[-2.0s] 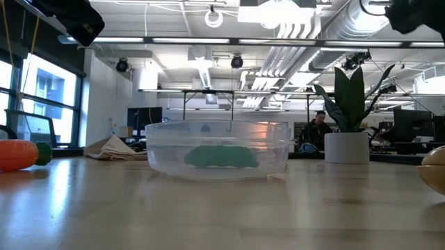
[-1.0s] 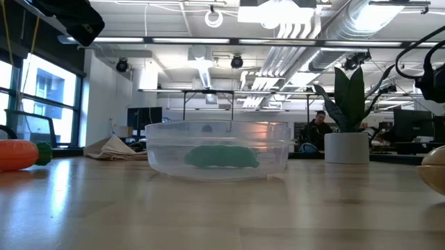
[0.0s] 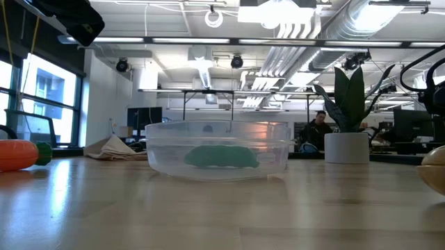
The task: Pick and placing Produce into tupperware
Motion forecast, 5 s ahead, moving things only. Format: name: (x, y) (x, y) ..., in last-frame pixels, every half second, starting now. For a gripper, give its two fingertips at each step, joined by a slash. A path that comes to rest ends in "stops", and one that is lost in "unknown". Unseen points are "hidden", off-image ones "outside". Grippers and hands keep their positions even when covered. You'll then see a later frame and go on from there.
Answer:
yellow toy vegetable: hidden hidden hidden hidden hidden hidden hidden (444, 128) (363, 64) (276, 50) (235, 125)
robot's right gripper: outside outside outside outside outside outside outside outside (350, 19)/(351, 22) (251, 29)/(251, 32) (217, 127)/(218, 128)

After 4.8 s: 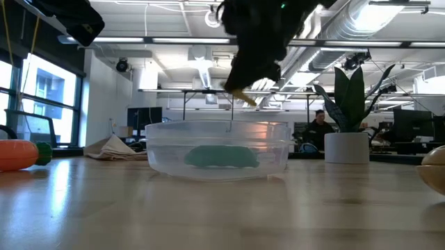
yellow toy vegetable: (242, 96) (230, 151) (231, 154) (231, 154) (231, 156) hidden hidden hidden hidden hidden hidden
robot's right gripper: (227, 90)/(228, 91) (221, 147)/(221, 147) (224, 149)/(225, 149) (224, 149)/(225, 149) (222, 148)/(225, 148) (239, 92)/(241, 94) (330, 10)/(331, 13) outside outside/(442, 84) outside/(427, 80) outside

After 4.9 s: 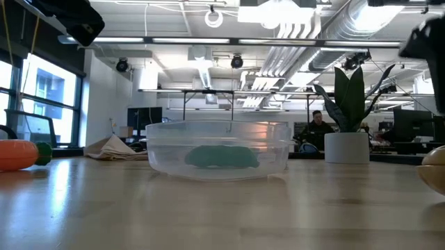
tan egg-shaped toy: (442, 171) (442, 171) (444, 171) (443, 171) (443, 171) (442, 171) (391, 102) (282, 34) (232, 81) (215, 123) (212, 136)
robot's right gripper: outside outside outside outside outside outside (438, 146)/(406, 150) (276, 34)/(267, 47) (216, 88)/(214, 95) (209, 136)/(209, 138) (205, 141)/(207, 143)

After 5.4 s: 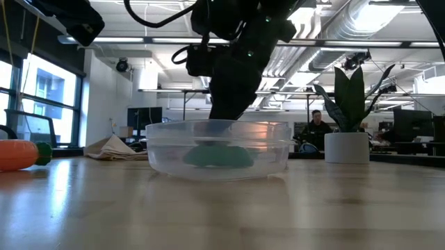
tan egg-shaped toy: (213, 136) (216, 134) (220, 134) (220, 131) (215, 129) (212, 133) (211, 138) (210, 144) (209, 144) (206, 152) (204, 153)
green toy vegetable: (218, 157) (220, 157) (224, 157) (232, 157) (236, 157) stops
robot's right gripper: (206, 142)/(207, 143) (209, 144)/(211, 143) (217, 142)/(217, 141) (216, 138)/(214, 141) (214, 138)/(212, 139) (206, 138)/(206, 142) (202, 148)/(203, 151) (202, 151)/(203, 154) (201, 151)/(202, 153) (201, 151)/(203, 154) (205, 152)/(207, 155)

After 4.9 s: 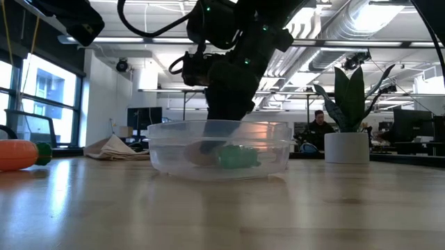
robot's right gripper: (202, 151)/(204, 154) (221, 122)/(222, 129) (339, 100)/(336, 98) (398, 38)/(400, 43) outside outside outside outside outside outside outside

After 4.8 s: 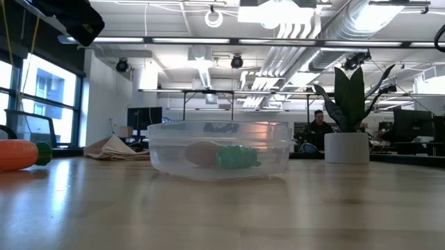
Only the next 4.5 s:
tan egg-shaped toy: (204, 153) (204, 153) (204, 153) (204, 153) (204, 153) (204, 153) (204, 153) (204, 153) (192, 154) (187, 154)
small reddish toy produce: hidden hidden hidden hidden hidden (377, 42) (289, 69) (236, 103) (225, 136) (224, 143)
robot's right gripper: outside outside outside outside outside (351, 30)/(345, 39) (252, 60)/(250, 66) (228, 104)/(227, 109) (218, 143)/(216, 145) (218, 144)/(217, 146)

